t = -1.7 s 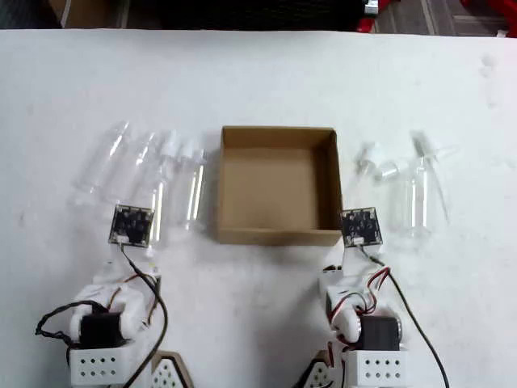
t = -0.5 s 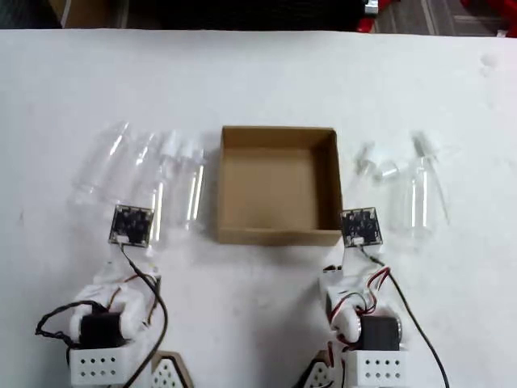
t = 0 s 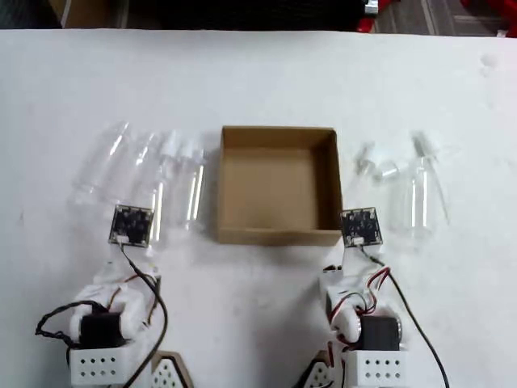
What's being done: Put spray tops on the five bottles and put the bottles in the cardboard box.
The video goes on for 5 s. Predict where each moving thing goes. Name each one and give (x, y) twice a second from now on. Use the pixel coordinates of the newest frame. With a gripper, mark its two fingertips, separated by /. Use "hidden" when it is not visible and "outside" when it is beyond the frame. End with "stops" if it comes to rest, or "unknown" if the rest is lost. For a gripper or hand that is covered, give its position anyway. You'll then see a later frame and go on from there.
left gripper: (136, 247)/(141, 248) (136, 247)/(141, 248) (136, 247)/(141, 248) (136, 247)/(141, 248) (136, 247)/(141, 248) (136, 247)/(141, 248) (136, 247)/(141, 248) (136, 247)/(141, 248) (136, 247)/(141, 248) (135, 246)/(141, 247) (130, 239)/(135, 240)

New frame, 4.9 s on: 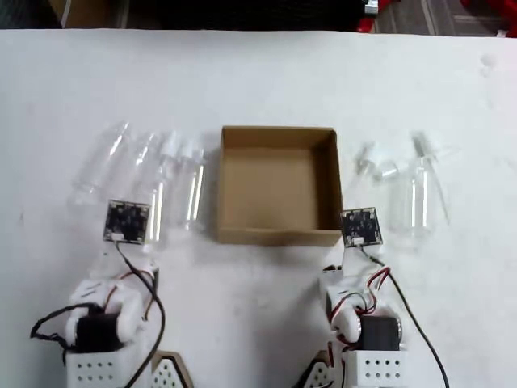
left gripper: (132, 242)/(137, 242) (121, 226)/(126, 228) (111, 211)/(115, 214) (118, 199)/(122, 204) (116, 177)/(120, 182) (117, 151)/(127, 156) (117, 125)/(134, 130) (105, 127)/(131, 132) (106, 132)/(133, 139) (116, 133)/(134, 140) (114, 99)/(134, 103)

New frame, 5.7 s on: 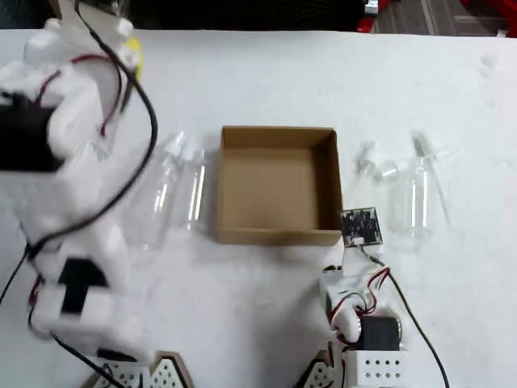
clear plastic bottle without top: (105, 113) (160, 138) (199, 147) (223, 135) (236, 131) (242, 137) (244, 139) (242, 138) (241, 137) (241, 139) (241, 143)
left gripper: (108, 40)/(135, 40) (159, 88)/(183, 95) (190, 109)/(213, 118) (208, 99)/(230, 105) (223, 96)/(243, 101) (236, 105)/(253, 110) (240, 108)/(256, 112) (237, 104)/(254, 109) (236, 103)/(252, 108) (237, 108)/(254, 112) (237, 111)/(257, 115)

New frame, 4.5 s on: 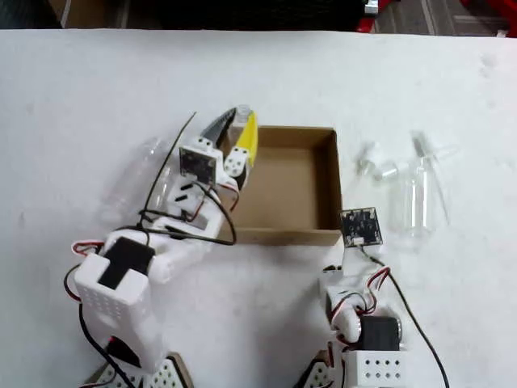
left gripper: (237, 108)/(254, 112) (237, 111)/(257, 115) (232, 110)/(253, 114) (229, 107)/(262, 114) (205, 97)/(247, 104) (146, 128)/(196, 133) (104, 165)/(152, 172) (69, 199)/(114, 211) (71, 215)/(111, 246) (76, 203)/(113, 236) (108, 147)/(146, 178)

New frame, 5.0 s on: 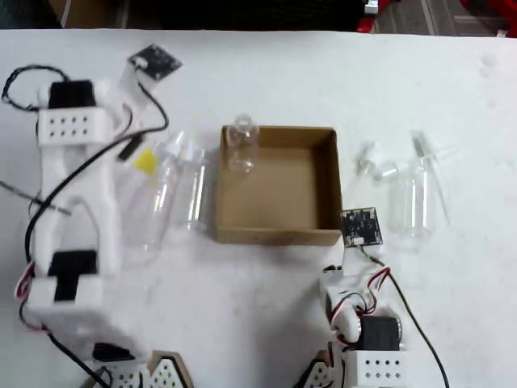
left gripper: (110, 143)/(149, 174) (128, 126)/(165, 154) (133, 130)/(169, 156) (136, 132)/(172, 157) (136, 130)/(172, 153) (139, 134)/(173, 156) (135, 136)/(167, 155) (125, 132)/(156, 147) (123, 132)/(152, 146) (133, 138)/(155, 151) (137, 139)/(153, 149)

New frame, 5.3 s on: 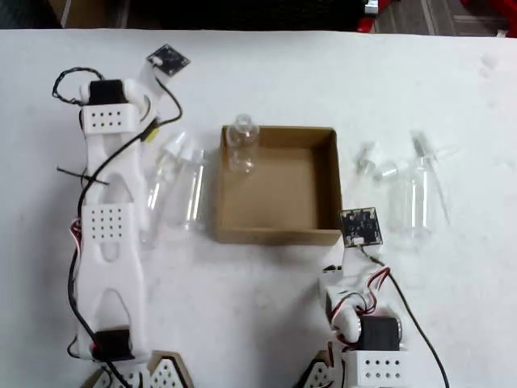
clear plastic bottle without top: (126, 171) (126, 169) (125, 145) (145, 113) (188, 125) (230, 158) (246, 163) (261, 167) (271, 170) stops
left gripper: (135, 134)/(149, 142) (134, 132)/(148, 140) (127, 99)/(144, 104) (145, 44)/(169, 47) (187, 39)/(212, 45) (229, 67)/(249, 79) (255, 88)/(272, 99) (280, 109)/(294, 118) (295, 123)/(308, 132) (294, 126)/(310, 137) (293, 129)/(311, 142)

